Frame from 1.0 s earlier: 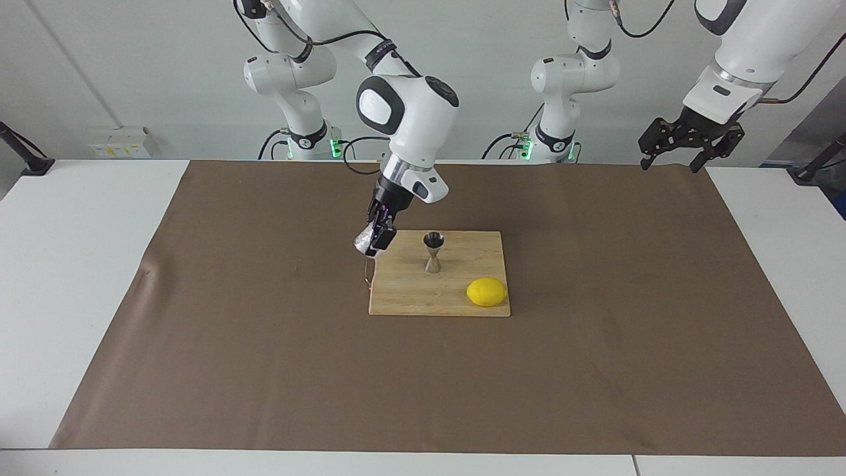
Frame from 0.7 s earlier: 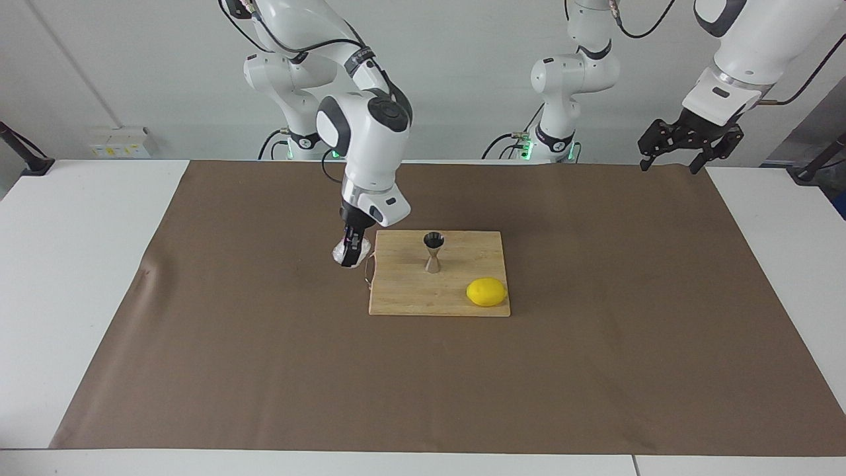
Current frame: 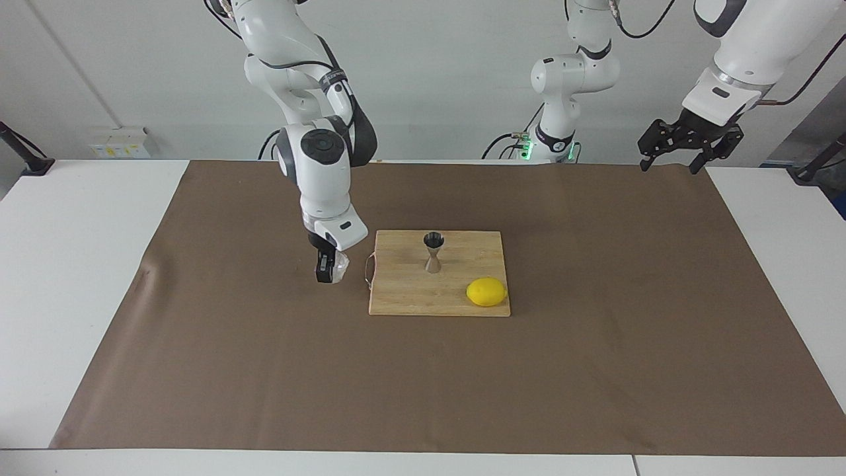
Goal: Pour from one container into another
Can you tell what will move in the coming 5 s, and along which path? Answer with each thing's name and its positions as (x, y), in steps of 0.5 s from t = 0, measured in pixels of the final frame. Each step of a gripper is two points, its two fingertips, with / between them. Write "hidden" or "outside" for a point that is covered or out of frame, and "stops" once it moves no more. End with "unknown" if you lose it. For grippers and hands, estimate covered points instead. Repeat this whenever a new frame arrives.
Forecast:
small translucent white cup: (336, 266) (295, 262) (282, 263) stops
robot's right gripper: (317, 281)/(320, 264) (293, 276)/(295, 259) (282, 277)/(283, 261) (285, 281)/(288, 255) (279, 280)/(283, 252) (263, 254)/(269, 225) (253, 244)/(274, 215) (253, 226)/(293, 205) (255, 193)/(303, 189) (229, 173)/(277, 175) (212, 167)/(259, 172)

